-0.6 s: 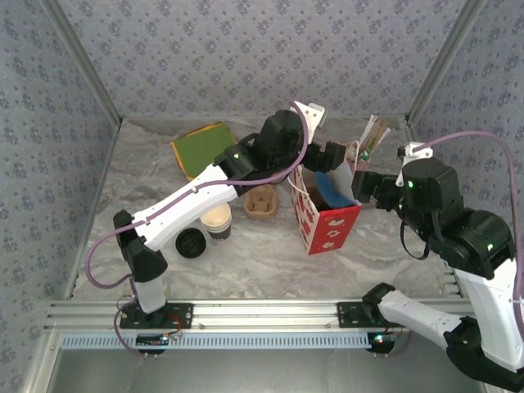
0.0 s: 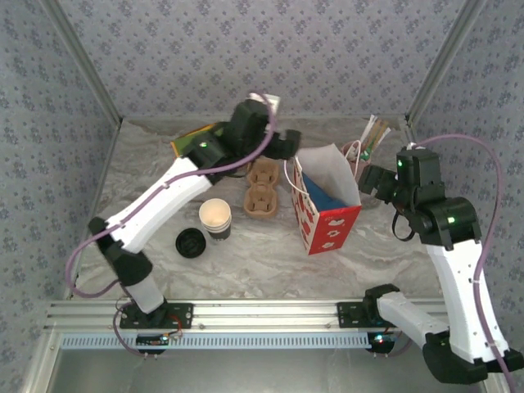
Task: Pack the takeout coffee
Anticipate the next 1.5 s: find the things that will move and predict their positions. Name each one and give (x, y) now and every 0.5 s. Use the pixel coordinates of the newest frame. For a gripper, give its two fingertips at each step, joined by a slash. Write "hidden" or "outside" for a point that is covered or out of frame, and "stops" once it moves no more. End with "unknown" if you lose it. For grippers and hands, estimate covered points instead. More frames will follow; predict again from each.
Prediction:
robot's left gripper: (260, 129)/(294, 136) (135, 174)/(170, 165) (125, 210)/(154, 201) (141, 194)/(170, 189)
robot's right gripper: (370, 175)/(406, 187) (378, 190)/(408, 206) (365, 195)/(393, 205) (358, 184)/(386, 189)

